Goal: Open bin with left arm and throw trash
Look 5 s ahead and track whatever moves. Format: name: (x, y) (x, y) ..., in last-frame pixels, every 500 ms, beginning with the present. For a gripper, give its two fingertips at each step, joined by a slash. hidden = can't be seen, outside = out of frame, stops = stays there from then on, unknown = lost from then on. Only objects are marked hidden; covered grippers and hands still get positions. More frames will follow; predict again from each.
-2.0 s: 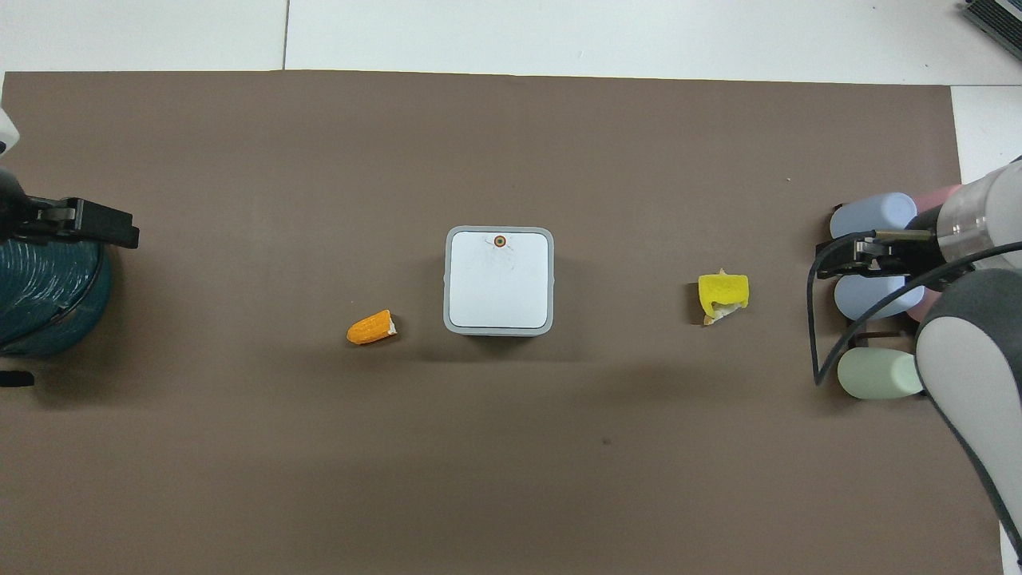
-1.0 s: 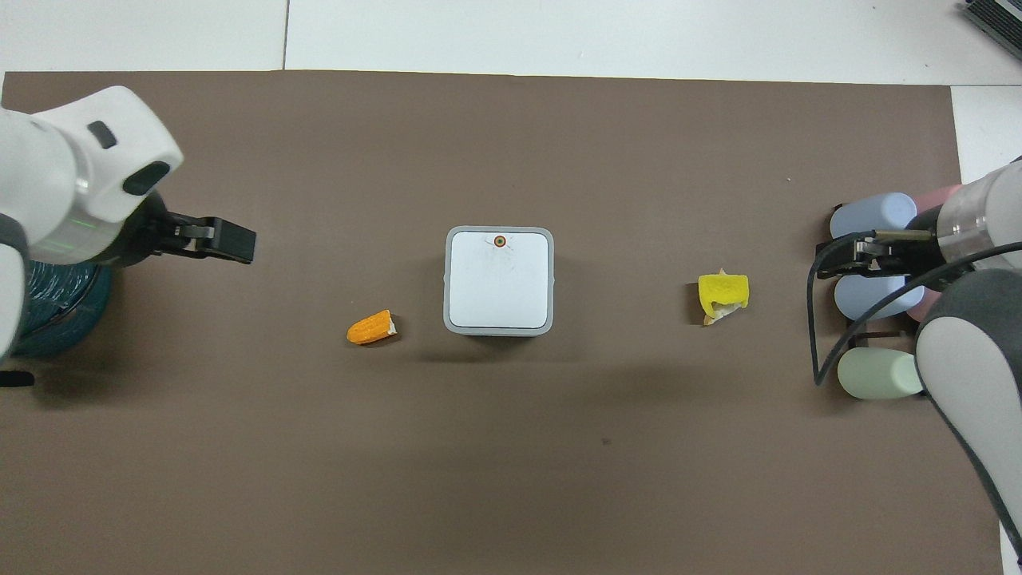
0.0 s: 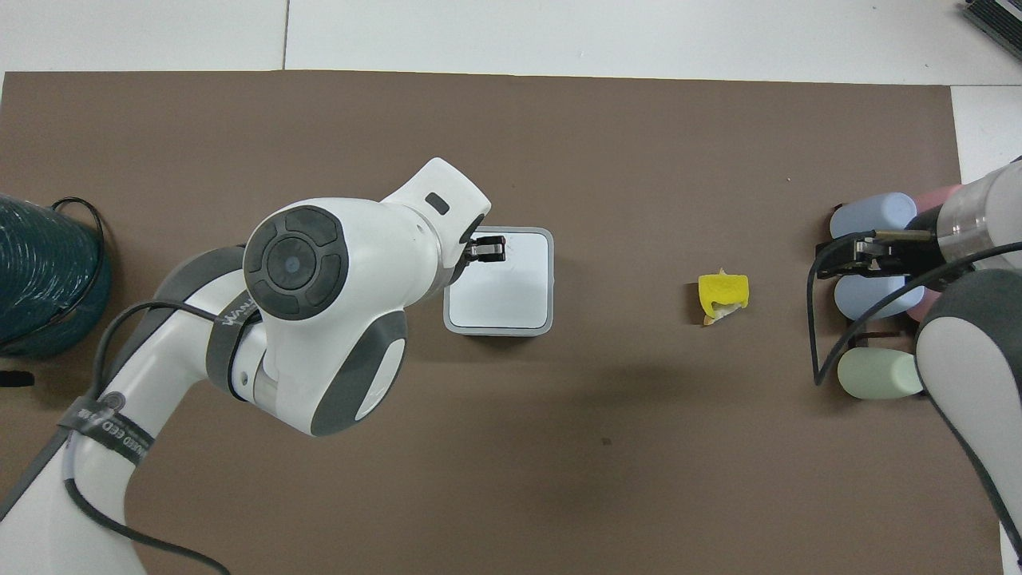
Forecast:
white bin lid: (500, 280) (500, 280) (500, 280) (499, 288) (498, 313) stops
orange bread piece: hidden hidden hidden hidden (372, 327) (372, 327) (372, 327) (372, 327) hidden hidden (374, 252)
robot's left gripper: (478, 243)/(468, 243) (498, 245)/(489, 245) (500, 253)/(491, 254) (489, 246)/(473, 247) (403, 207)/(382, 211) (385, 268)/(339, 270) (368, 307)/(321, 276) (368, 342)/(337, 299) (387, 352)/(362, 313) (382, 330)/(370, 313) (382, 263)/(364, 248)

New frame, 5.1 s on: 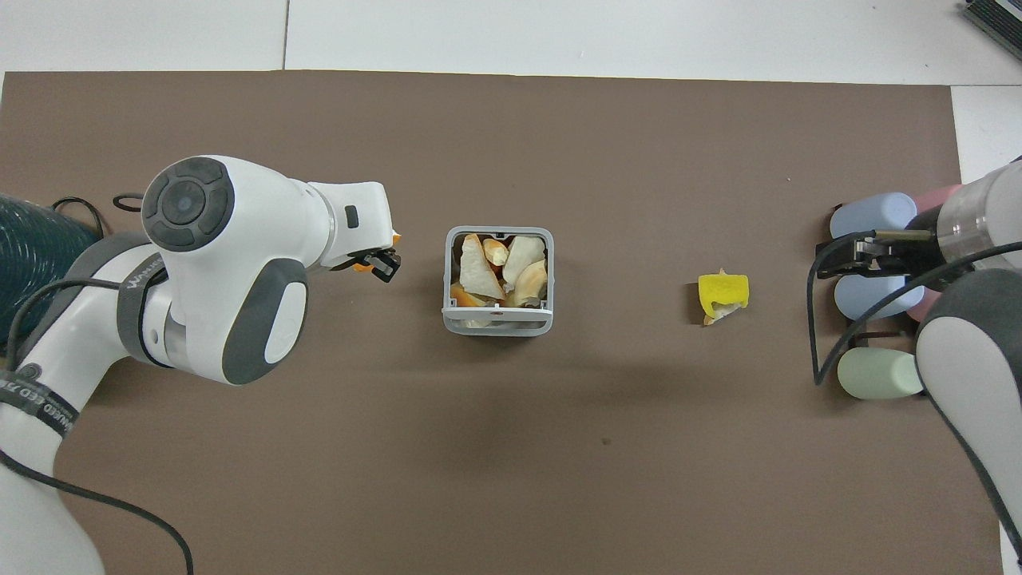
orange bread piece: (374, 252) (478, 272) (493, 280) (503, 285) (510, 289) (511, 292) (508, 294) hidden hidden (497, 297) (497, 297)
robot's left gripper: (385, 253)/(366, 238) (473, 281)/(449, 275) (498, 276)/(474, 274) (516, 274)/(493, 272) (524, 277)/(502, 274) (529, 285)/(491, 280) (534, 295)/(479, 288) (532, 305)/(470, 296) (525, 297)/(457, 287) (391, 211)/(319, 217) (196, 170)/(120, 184)
robot's right gripper: (904, 275)/(822, 268) (904, 275)/(822, 268) (904, 275)/(822, 268) (904, 275)/(822, 268) (904, 275)/(822, 268) (904, 275)/(822, 268) (904, 275)/(822, 268) (907, 275)/(825, 268) (905, 267)/(826, 259) (847, 257)/(778, 251) (783, 272)/(724, 270)

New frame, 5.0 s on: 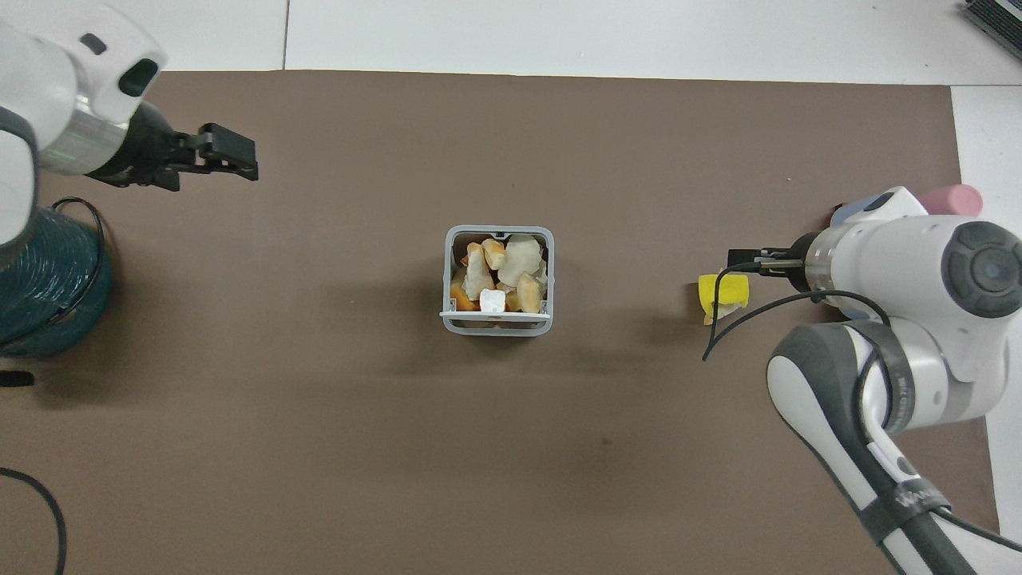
yellow wrapper: (723, 292) (715, 291) (702, 290) (671, 261) (550, 245) (504, 278) (497, 287) stops
robot's left gripper: (184, 173)/(108, 188) (150, 191)/(64, 202) (167, 220)/(83, 229) stops
robot's right gripper: (781, 275)/(722, 272) (758, 283)/(709, 282) (716, 281)/(712, 281) (666, 229)/(666, 229) (557, 241)/(556, 241) (524, 267)/(501, 259) (598, 244)/(540, 225) (697, 244)/(643, 228) (750, 268)/(698, 261) (749, 285)/(698, 281) (726, 283)/(707, 282)

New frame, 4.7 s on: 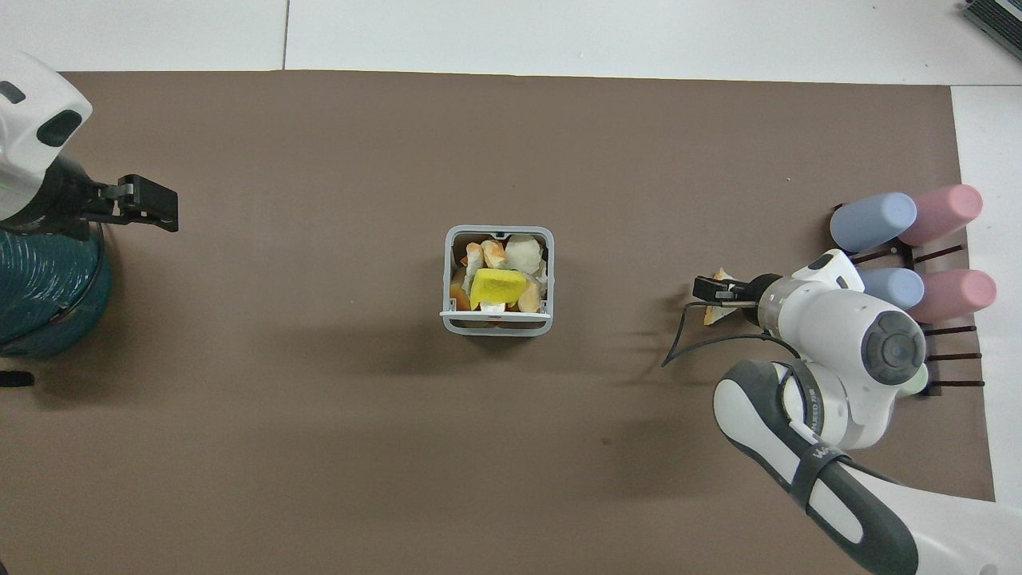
triangular bread slice: (723, 299) (694, 296) (659, 286) (608, 248) (572, 248) (494, 260) stops
robot's right gripper: (740, 286)/(700, 284) (710, 284)/(695, 281) (650, 276)/(649, 276) (628, 232)/(627, 231) (559, 233)/(558, 232) (511, 251)/(511, 250) (530, 251)/(506, 229) (613, 229)/(560, 195) (768, 225)/(702, 213) (852, 273)/(773, 264) (891, 269)/(807, 263)

